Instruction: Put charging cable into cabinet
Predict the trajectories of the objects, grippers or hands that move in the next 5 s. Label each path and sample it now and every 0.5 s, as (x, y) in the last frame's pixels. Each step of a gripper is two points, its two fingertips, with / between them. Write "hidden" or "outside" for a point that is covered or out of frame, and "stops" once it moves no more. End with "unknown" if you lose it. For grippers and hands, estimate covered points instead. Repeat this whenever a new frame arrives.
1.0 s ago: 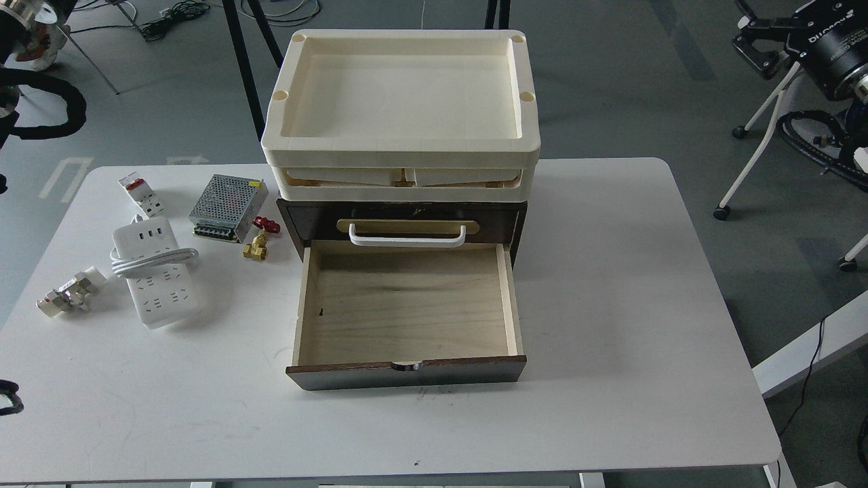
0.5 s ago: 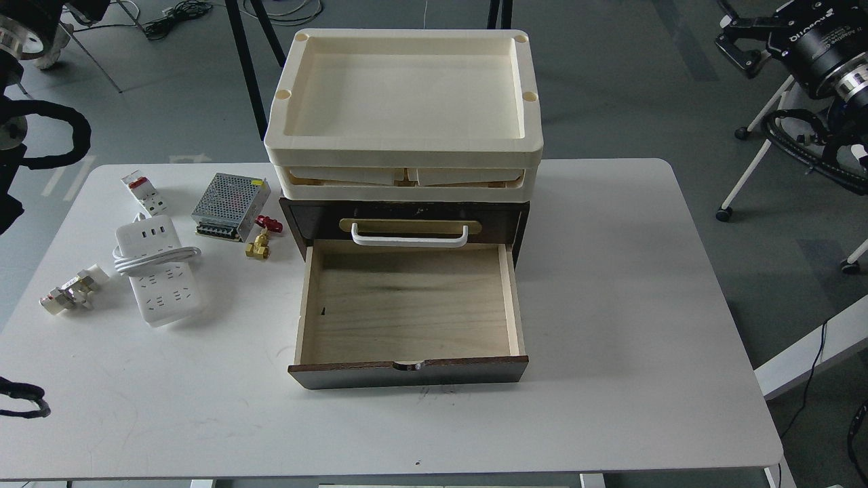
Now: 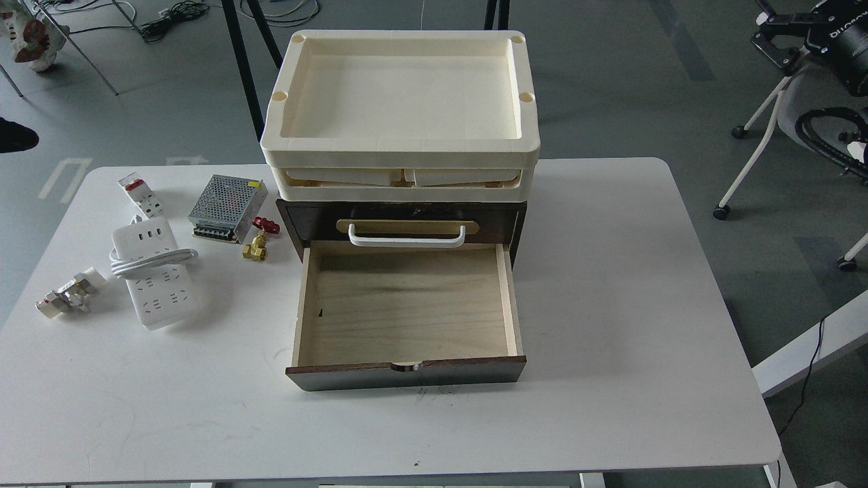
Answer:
white power strip with coiled cable: (155, 272) (155, 272) (155, 272) (155, 272) (155, 272) (155, 272) (159, 270) (166, 266) (171, 253) (195, 240) (265, 274)
robot's left gripper: outside (192, 150)/(158, 141) (189, 246)/(147, 213) (187, 267)/(152, 240) (181, 264)/(150, 240) (173, 267)/(148, 247) (178, 261)/(154, 242) (163, 259)/(154, 252) (163, 234)/(163, 234) (95, 197)/(95, 197) (102, 255)/(102, 255)
robot's right gripper: outside outside/(839, 23) outside/(835, 46) outside/(834, 54) outside/(830, 67) outside/(827, 76) outside/(828, 78) outside/(827, 79) outside/(826, 90) outside/(830, 89) outside/(841, 87)

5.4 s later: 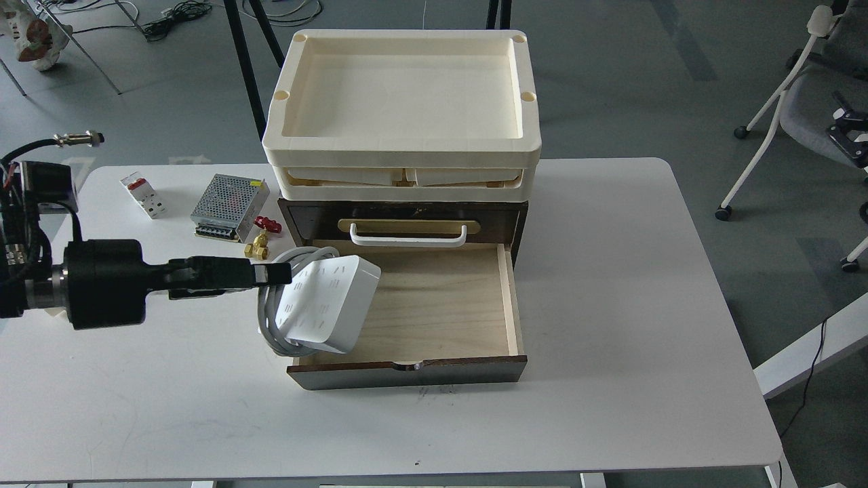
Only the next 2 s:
white power strip with coiled cable: (321, 301) (401, 289) (396, 288) (391, 293) (414, 313)
robot's left gripper: (287, 271)/(287, 271) (383, 253)/(383, 253) (369, 266)/(369, 266) (367, 273)/(364, 276) (368, 259)/(348, 276)
robot's right gripper: outside/(842, 91) outside/(844, 103) outside/(844, 105) outside/(844, 111) outside/(846, 116)

